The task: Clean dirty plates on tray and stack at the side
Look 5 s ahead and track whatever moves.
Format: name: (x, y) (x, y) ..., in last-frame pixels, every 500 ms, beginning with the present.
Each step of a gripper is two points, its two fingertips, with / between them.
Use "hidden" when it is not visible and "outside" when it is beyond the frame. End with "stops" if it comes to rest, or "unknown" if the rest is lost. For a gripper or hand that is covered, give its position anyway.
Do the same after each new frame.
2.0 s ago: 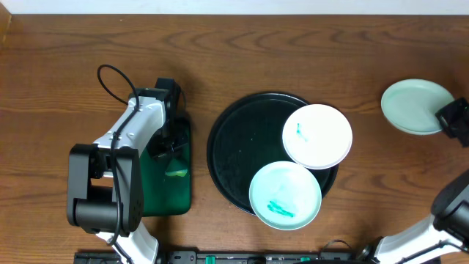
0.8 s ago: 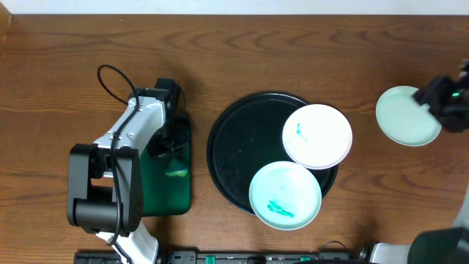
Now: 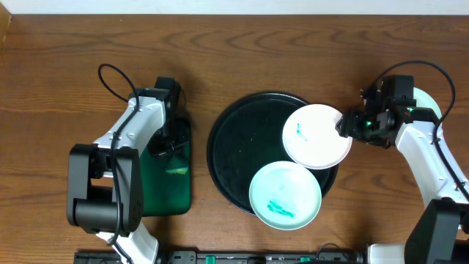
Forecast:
white plate: (317, 136) (320, 136) (320, 136) (320, 136) (320, 136) (313, 134) (308, 132) (304, 130) (288, 132) (266, 134) (266, 125)
green and yellow sponge: (176, 159) (176, 157) (177, 156) (177, 155) (177, 154) (177, 154) (177, 154) (177, 154) (177, 154) (178, 154) (180, 149)
robot's right gripper: (337, 126)/(355, 132) (332, 134)/(344, 137) (328, 133)/(345, 138) (362, 116)/(385, 123) (338, 141)/(356, 148) (344, 136)/(344, 137) (335, 131)/(342, 133) (334, 133)/(334, 133) (315, 133)/(315, 133) (294, 134)/(294, 134) (299, 119)/(299, 119)

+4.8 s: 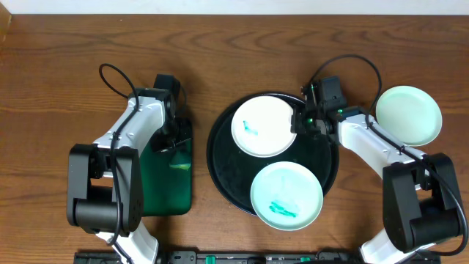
green and yellow sponge: (179, 154) (182, 142) (174, 121) (166, 108) (183, 115) (233, 120) (270, 125) (280, 128) (273, 130) (260, 133) (242, 132)
robot's left gripper: (178, 149)/(180, 149) (184, 142)/(186, 142) (164, 120)/(166, 120) (153, 108)/(155, 108) (181, 126)/(182, 125) (238, 114)/(239, 114) (279, 124)/(280, 123) (279, 128)/(280, 127) (272, 129)/(273, 129) (257, 137)/(258, 136) (232, 133)/(233, 132)
robot's right gripper: (294, 121)/(294, 121) (302, 121)/(302, 121) (301, 124)/(301, 124) (301, 127)/(301, 127) (301, 128)/(301, 128) (303, 133)/(303, 133) (303, 136)/(303, 136) (293, 136)/(293, 136) (292, 141)/(292, 141) (290, 142)/(290, 142) (288, 142)/(288, 142)

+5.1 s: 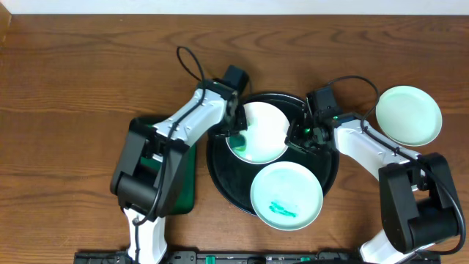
white plate: (258, 133) (257, 133) (260, 133) (262, 133) (257, 132) (252, 137) (257, 141) (259, 139) (258, 136) (252, 139) (245, 143)
mint plate with green smear: (287, 196) (284, 197) (279, 199) (280, 198) (286, 195) (300, 186) (305, 189) (306, 191) (307, 188) (310, 185) (311, 183)
green and yellow sponge: (237, 132) (239, 133) (272, 135) (281, 133) (238, 123) (231, 137) (264, 146) (272, 138) (251, 128) (232, 132) (221, 137)
robot's left gripper: (229, 132)/(231, 132) (238, 131)/(239, 131) (278, 133)/(279, 133) (278, 133)/(279, 133) (231, 122)/(233, 122) (229, 135)/(230, 135) (276, 149)/(277, 149) (277, 139)/(279, 139) (242, 121)/(243, 121) (225, 132)/(226, 132) (216, 132)/(217, 132)
robot's right gripper: (288, 142)/(288, 142) (287, 144)/(287, 144) (288, 145)/(288, 145) (290, 145)/(290, 145) (289, 143)/(289, 143) (286, 144)/(286, 144) (290, 144)/(290, 144) (292, 144)/(292, 144) (292, 145)/(292, 145) (292, 147)/(292, 147) (278, 130)/(298, 139)

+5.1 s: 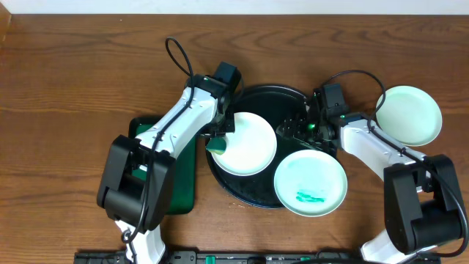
white plate: (243, 144) (242, 144) (236, 141) (234, 140) (241, 141) (269, 133) (286, 117) (297, 105) (303, 101) (295, 104) (282, 113)
green and yellow sponge: (218, 137) (220, 135) (219, 134) (212, 130) (192, 134) (177, 141) (177, 145) stops
robot's left gripper: (215, 132)/(217, 132) (217, 130)/(219, 129) (217, 129)/(219, 129) (216, 123)/(218, 123) (185, 128)/(187, 127) (173, 134)/(175, 133) stops
robot's right gripper: (278, 129)/(297, 138) (259, 136)/(273, 139) (264, 141)/(264, 141) (264, 141)/(264, 141) (274, 144)/(274, 144) (304, 121)/(304, 121) (310, 99)/(310, 99) (313, 87)/(313, 87) (316, 88)/(316, 88) (308, 102)/(308, 102) (309, 103)/(309, 103)

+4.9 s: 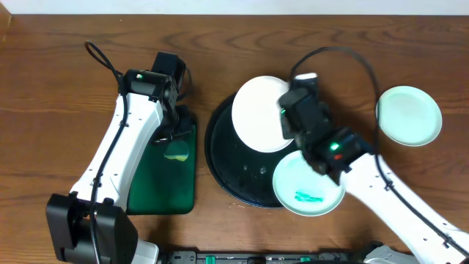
white plate: (267, 114) (341, 113) (395, 112) (409, 111) (411, 113) stops
robot's right gripper: (300, 106)/(300, 106) (390, 114)/(390, 114) (424, 135)/(424, 135) (431, 135)/(431, 135) (435, 137)/(435, 137) (433, 130)/(439, 143) (423, 91)/(436, 110) (353, 103)/(363, 110) (329, 112)/(341, 114) (342, 167)/(357, 171) (331, 213)/(347, 223)

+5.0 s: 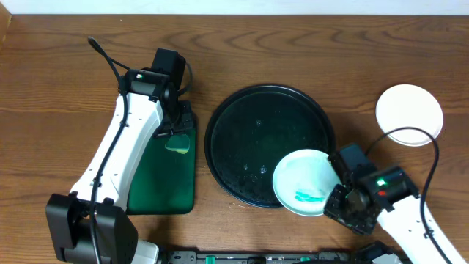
mint plate with green smear: (309, 183) (309, 182) (306, 177) (299, 163) (292, 145) (282, 148) (271, 152) (261, 155) (256, 156) (251, 156) (247, 157)
round black tray: (270, 146) (270, 146) (270, 146) (270, 146) (270, 146) (268, 146) (265, 146) (262, 146) stops
robot's right gripper: (331, 213)/(347, 223) (324, 188)/(341, 199) (337, 177)/(353, 184) (333, 175)/(333, 175) (324, 146)/(324, 146) (298, 140)/(298, 140) (282, 140)/(300, 134) (266, 115)/(281, 102) (262, 129)/(272, 118) (258, 139)/(266, 129) (264, 129)/(264, 129)

